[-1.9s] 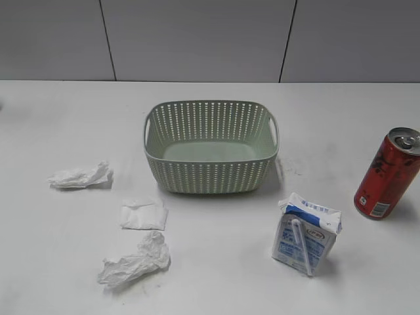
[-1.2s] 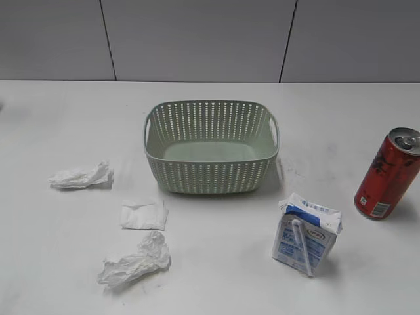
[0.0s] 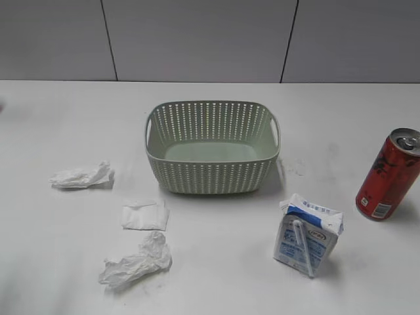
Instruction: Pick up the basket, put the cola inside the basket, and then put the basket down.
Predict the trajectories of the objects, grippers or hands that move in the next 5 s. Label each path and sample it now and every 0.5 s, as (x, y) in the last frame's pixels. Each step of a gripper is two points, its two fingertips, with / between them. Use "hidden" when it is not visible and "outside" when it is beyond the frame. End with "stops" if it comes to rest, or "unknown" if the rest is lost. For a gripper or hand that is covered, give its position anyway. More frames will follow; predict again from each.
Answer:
green perforated basket: (213, 148) (213, 148) (213, 148) (213, 148) (213, 148) (213, 148) (209, 146) (185, 147) (160, 159) (160, 156) (160, 155)
robot's left gripper: outside outside/(37, 77) (102, 98)/(141, 98) (131, 130)/(166, 129) (140, 149)/(167, 148) (152, 149)/(157, 149) (153, 143)/(154, 143) (119, 144)/(120, 144) (92, 157)/(93, 157) (95, 153)/(95, 153) (94, 153)/(94, 153)
robot's right gripper: outside outside outside outside outside outside outside outside outside outside (409, 128)/outside

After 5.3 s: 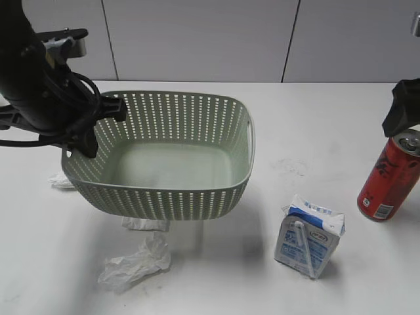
green perforated basket: (159, 155) (159, 154) (161, 156) (178, 149) (180, 149) (179, 154) (179, 153) (185, 147) (204, 134) (210, 144) (210, 149)
red cola can: (390, 174) (390, 174) (394, 155) (280, 32) (220, 123) (196, 133) (195, 132) (200, 126) (215, 114) (218, 124) (215, 127)
robot's left gripper: (94, 153)/(94, 153) (94, 152)/(94, 152) (95, 153)/(95, 153) (114, 147)/(115, 147) (117, 147)/(117, 147) (115, 151)/(116, 151) (117, 150)/(117, 150) (120, 146)/(121, 146) (146, 138)/(147, 138) (150, 141)/(159, 140) (128, 135)/(169, 128)
robot's right gripper: (394, 132)/outside (386, 156)/outside (394, 133)/outside outside (211, 104)/(241, 92) (183, 93)/(221, 81) (288, 17)/(327, 6) outside outside outside outside

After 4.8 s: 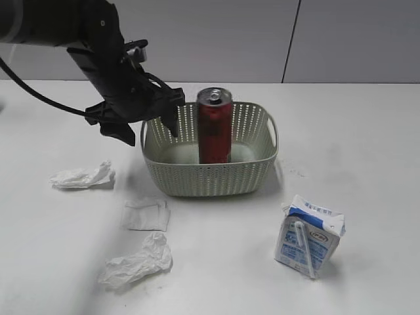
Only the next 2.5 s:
robot's left gripper: (138, 141)/(175, 134) (63, 108)/(109, 102) outside outside outside outside

